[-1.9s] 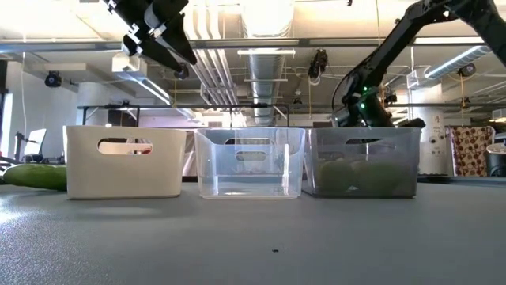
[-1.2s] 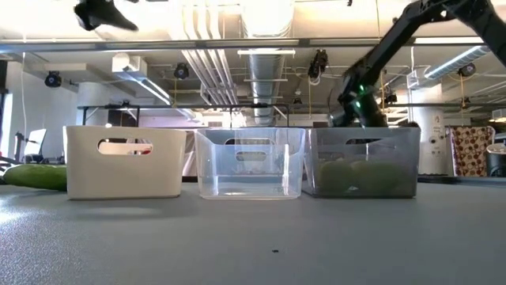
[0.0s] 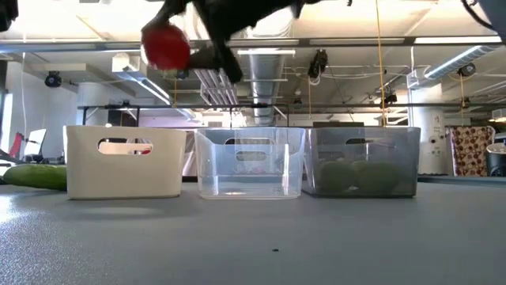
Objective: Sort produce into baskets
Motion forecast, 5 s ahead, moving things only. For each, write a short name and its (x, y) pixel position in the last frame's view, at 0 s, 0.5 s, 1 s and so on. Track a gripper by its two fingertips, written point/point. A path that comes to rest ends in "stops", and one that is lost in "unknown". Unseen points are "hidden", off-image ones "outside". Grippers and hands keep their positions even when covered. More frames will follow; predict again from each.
red tomato: (167, 48) (126, 89) hidden (145, 160) (141, 160) (141, 160) (141, 160) (141, 160) (144, 160) (149, 160) (152, 161)
red tomato: hidden hidden hidden hidden hidden hidden (19, 67) (163, 109) (171, 128) hidden hidden
white plastic basket: (125, 162) (125, 162) (141, 153) (150, 162) (150, 162) (150, 162) (150, 162) (150, 162) (153, 162) (158, 163) (160, 163)
clear plastic basket: (250, 162) (250, 162) (258, 162) (262, 162) (262, 162) (262, 162) (262, 162) (262, 162) (265, 162) (270, 162) (270, 162)
grey translucent basket: (362, 162) (362, 162) (368, 162) (373, 162) (373, 162) (373, 162) (373, 162) (373, 162) (376, 162) (380, 162) (380, 162)
robot's left gripper: outside outside outside outside outside outside outside/(29, 71) (164, 115)/(174, 114) (184, 150)/(175, 162) (167, 161)/(159, 177) (136, 143)/(126, 149)
robot's right gripper: (149, 33)/(170, 66) (104, 83)/(128, 104) (145, 164)/(166, 166) (126, 66)/(155, 91) outside outside/(193, 1) outside outside outside outside outside

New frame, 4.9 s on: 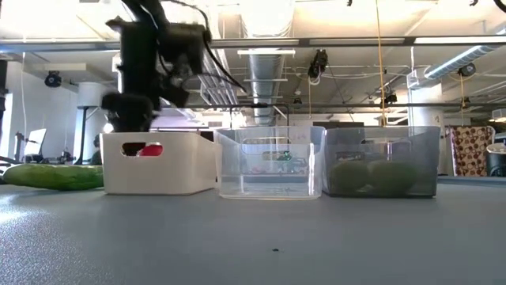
red tomato: hidden hidden hidden hidden hidden (167, 111) (171, 132) hidden hidden hidden hidden
green cucumber: (57, 177) (57, 177) (57, 177) (57, 177) (57, 177) (57, 177) (57, 177) (57, 177) (51, 173) (48, 165) (129, 131)
robot's left gripper: (144, 152)/(136, 161) (1, 79)/outside outside outside (71, 94)/(33, 91) (177, 123)/(185, 123) (170, 150)/(183, 154) (154, 108)/(168, 109) (71, 156)/(90, 165) (57, 187)/(63, 192) (158, 85)/(165, 74)
robot's right gripper: outside (261, 15)/(277, 34) (238, 35)/(264, 61) (250, 17)/(278, 56) outside outside outside (374, 2)/(374, 23) outside/(358, 18) outside outside

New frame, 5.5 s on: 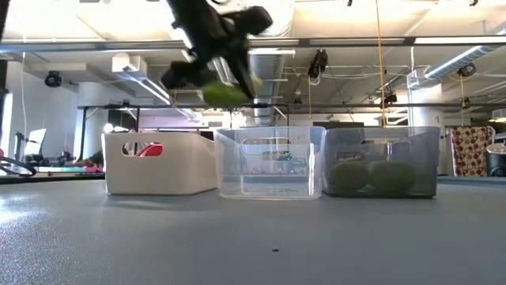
green cucumber: (230, 92) (252, 131) (249, 148) (244, 170) (239, 175) stops
green cucumber: hidden hidden hidden hidden hidden hidden hidden hidden hidden (255, 89) (276, 131)
robot's left gripper: (235, 107)/(249, 98) (249, 140)/(266, 139) (245, 156)/(265, 160) (238, 159)/(262, 164) (232, 126)/(262, 129) (186, 107)/(206, 113) (140, 146)/(138, 151) (141, 168)/(138, 171) (146, 175)/(146, 176) (215, 118)/(219, 116) (281, 125)/(292, 121)
robot's right gripper: outside outside outside outside outside outside outside (334, 14)/(348, 29) (338, 13)/(350, 29) outside/(369, 3) outside

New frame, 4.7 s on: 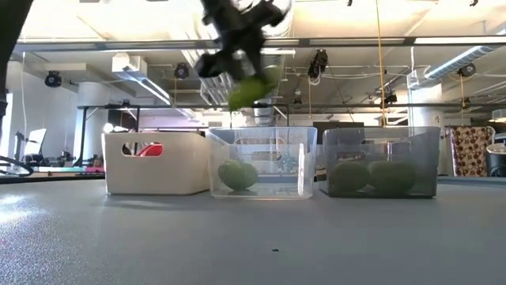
green cucumber: (255, 89) (272, 136) (271, 155) (280, 170) (280, 172) (280, 173) (280, 173) (280, 173) (280, 173) (282, 173) (286, 173)
green cucumber: hidden hidden hidden hidden hidden hidden hidden (338, 28) (297, 89) (268, 138) (266, 151)
robot's left gripper: (251, 92)/(258, 87) (263, 139)/(274, 137) (271, 151)/(286, 148) (271, 136)/(300, 129) (252, 49)/(277, 37) outside outside outside outside outside outside
robot's right gripper: outside outside outside outside outside outside outside outside (235, 96)/(251, 109) (249, 143)/(276, 153) (242, 70)/(277, 96)

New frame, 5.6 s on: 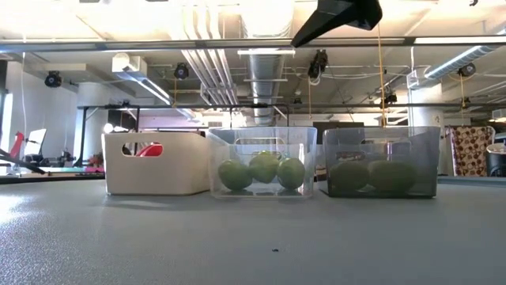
green cucumber: hidden hidden hidden hidden hidden hidden (256, 127) (266, 152) (270, 154) stops
robot's left gripper: outside outside outside outside outside (145, 86)/(163, 71) (265, 133)/(281, 128) (250, 105)/(288, 95) (259, 39)/(282, 20) (231, 12)/outside (148, 25)/(148, 24)
robot's right gripper: (255, 11)/(292, 58) outside/(319, 22) outside/(334, 37) outside/(336, 46) outside/(335, 48) outside outside outside outside outside outside

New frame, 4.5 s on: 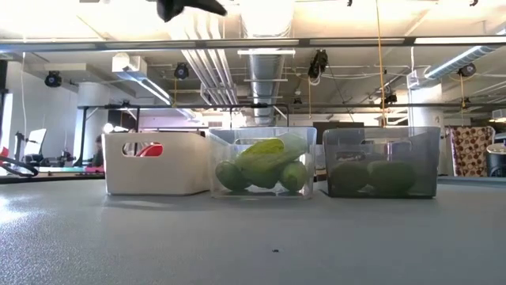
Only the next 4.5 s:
robot's left gripper: (231, 12)/outside (148, 25)/(148, 24) (132, 26)/(132, 25) (117, 23)/(116, 21) (112, 22)/(110, 20) (113, 48)/(110, 46) (113, 63)/(111, 61) stops
robot's right gripper: outside outside outside (402, 0)/(402, 0) (413, 47)/(413, 47) (413, 74)/(413, 74) (407, 110)/(407, 110) (407, 124)/(407, 124) (407, 123)/(407, 123) (407, 109)/(407, 109)

